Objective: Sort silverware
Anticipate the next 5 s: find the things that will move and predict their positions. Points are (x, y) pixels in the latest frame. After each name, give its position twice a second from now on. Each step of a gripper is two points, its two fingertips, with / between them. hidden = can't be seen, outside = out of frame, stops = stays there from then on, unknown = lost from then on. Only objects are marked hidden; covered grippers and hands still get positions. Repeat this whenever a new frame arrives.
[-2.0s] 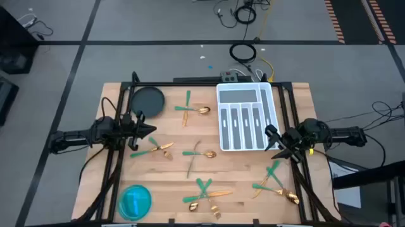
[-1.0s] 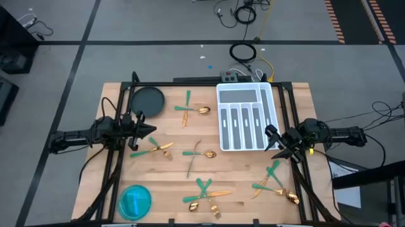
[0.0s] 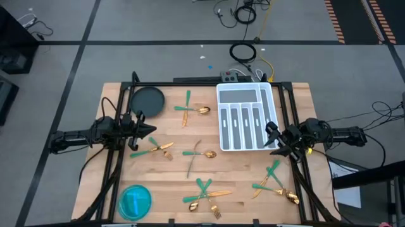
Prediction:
robot's left gripper: (157, 129)/(157, 129) (157, 129)/(157, 129) (157, 129)/(157, 129) (156, 127)/(156, 127) (148, 120)/(148, 121) (163, 127)/(163, 129) (170, 135)/(169, 137) (166, 126)/(166, 129) (167, 125)/(166, 127) (168, 119)/(167, 121) (168, 111)/(168, 113)
robot's right gripper: (270, 152)/(264, 146) (285, 115)/(282, 108) (260, 118)/(260, 110) (268, 148)/(271, 143) (268, 175)/(271, 168) (268, 188)/(273, 177) (275, 197)/(276, 183) (271, 190)/(273, 177) (270, 195)/(271, 182) (271, 194)/(272, 181) (274, 195)/(273, 182)

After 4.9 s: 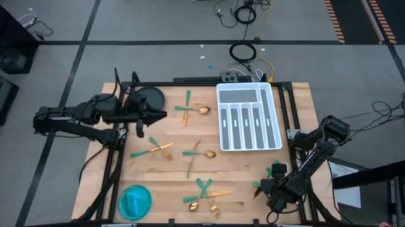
green-handled gold fork: (271, 189) (271, 189) (269, 188) (265, 187) (261, 176) (258, 149) (255, 122) (249, 114) (242, 111) (246, 117) (246, 122)
robot's left gripper: (168, 112)/(168, 114) (168, 110)/(168, 112) (168, 111)/(168, 113) (168, 111)/(168, 113) (168, 112)/(168, 114) (167, 112)/(168, 114) (167, 112)/(168, 114) (167, 112)/(168, 114) (167, 113)/(168, 115) (184, 109)/(184, 112) (208, 117)/(208, 119)
robot's right gripper: (274, 193)/(274, 180) (274, 190)/(275, 184) (273, 189)/(273, 188) (272, 189)/(272, 189) (252, 183)/(252, 183) (238, 130)/(238, 130) (262, 112)/(262, 112) (251, 123)/(251, 123) (239, 113)/(239, 113) (242, 120)/(242, 120) (242, 124)/(242, 124)

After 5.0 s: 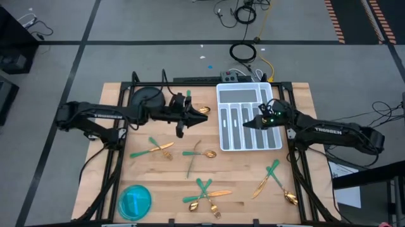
green-handled gold fork: (246, 122) (252, 122) (258, 121) (263, 121) (263, 121) (259, 124) stops
robot's left gripper: (208, 117)/(208, 119) (208, 116)/(207, 118) (207, 112)/(207, 114) (207, 111)/(207, 113) (207, 112)/(207, 114) (207, 113)/(207, 115) (207, 109)/(207, 111) (191, 117)/(191, 119) (165, 133)/(165, 136) (161, 148)/(161, 150) (164, 152)/(164, 154)
robot's right gripper: (242, 124)/(242, 124) (255, 123)/(255, 123) (259, 123)/(259, 123) (260, 125)/(260, 125) (261, 125)/(261, 125) (257, 121)/(261, 123) (262, 98)/(265, 97) (281, 103)/(284, 99) (282, 118)/(284, 113) (278, 129)/(280, 123) (276, 131)/(278, 122)

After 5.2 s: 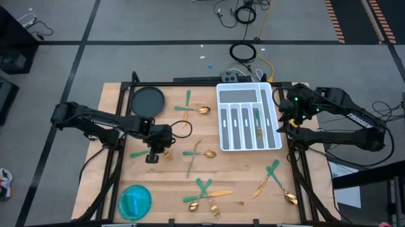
green-handled gold fork: (161, 149) (161, 149) (161, 149) (161, 149) (161, 149) hidden hidden hidden (204, 111) (227, 95) (255, 106)
robot's left gripper: (164, 151)/(164, 153) (182, 134)/(182, 136) (178, 135)/(178, 141) (168, 141)/(166, 149) (167, 146)/(164, 153) (165, 148)/(163, 155) (164, 153)/(164, 154) (178, 146)/(178, 147) (206, 103)/(206, 104) (232, 88)/(232, 88) (256, 108)/(256, 108)
robot's right gripper: (276, 131)/(278, 122) (276, 131)/(278, 121) (275, 131)/(276, 121) (273, 131)/(275, 122) (271, 130)/(274, 121) (270, 130)/(273, 121) (268, 129)/(271, 120) (268, 127)/(270, 118) (280, 124)/(281, 115) (290, 121)/(291, 111) (291, 125)/(290, 115)

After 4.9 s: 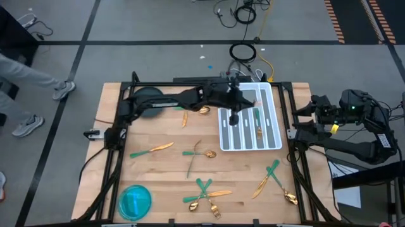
green-handled gold fork: (254, 105) (256, 113) (257, 121) (260, 126) (262, 130) stops
robot's left gripper: (254, 105)/(254, 106) (257, 114)/(257, 115) (259, 123)/(258, 123) (266, 127)/(266, 127) (265, 134)/(264, 134) (263, 135)/(262, 135) (265, 133)/(262, 135) (267, 119)/(264, 123) (255, 71)/(257, 79) (198, 95)/(199, 102) (193, 148)/(195, 155)
robot's right gripper: (291, 124)/(290, 114) (291, 125)/(290, 115) (291, 122)/(290, 113) (291, 122)/(290, 113) (289, 120)/(290, 111) (289, 120)/(290, 111) (289, 120)/(289, 111) (289, 120)/(289, 111) (289, 117)/(289, 107) (287, 115)/(290, 106) (274, 130)/(275, 122)

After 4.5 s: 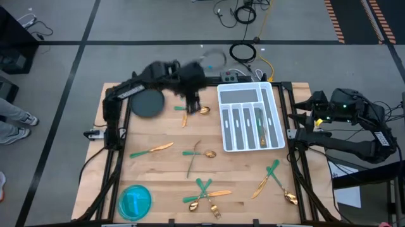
green-handled gold knife: (265, 180) (265, 180) (265, 180) (265, 180) (265, 180) (265, 180) (266, 181) (269, 183) (268, 184) (265, 184) (259, 168)
robot's left gripper: (198, 95)/(199, 102) (193, 148)/(195, 155) (185, 146)/(189, 152) (173, 146)/(176, 152) (169, 148)/(172, 155) (167, 149)/(170, 156) (168, 149)/(170, 156) (169, 146)/(171, 153) (159, 134)/(161, 141) (155, 131)/(157, 138) (155, 130)/(157, 137)
robot's right gripper: (287, 115)/(290, 106) (274, 130)/(275, 122) (275, 154)/(273, 144) (269, 170)/(269, 160) (266, 170)/(275, 165) (269, 171)/(280, 171) (265, 166)/(277, 168) (265, 165)/(273, 167) (268, 166)/(268, 166) (262, 166)/(262, 166) (258, 148)/(258, 148)

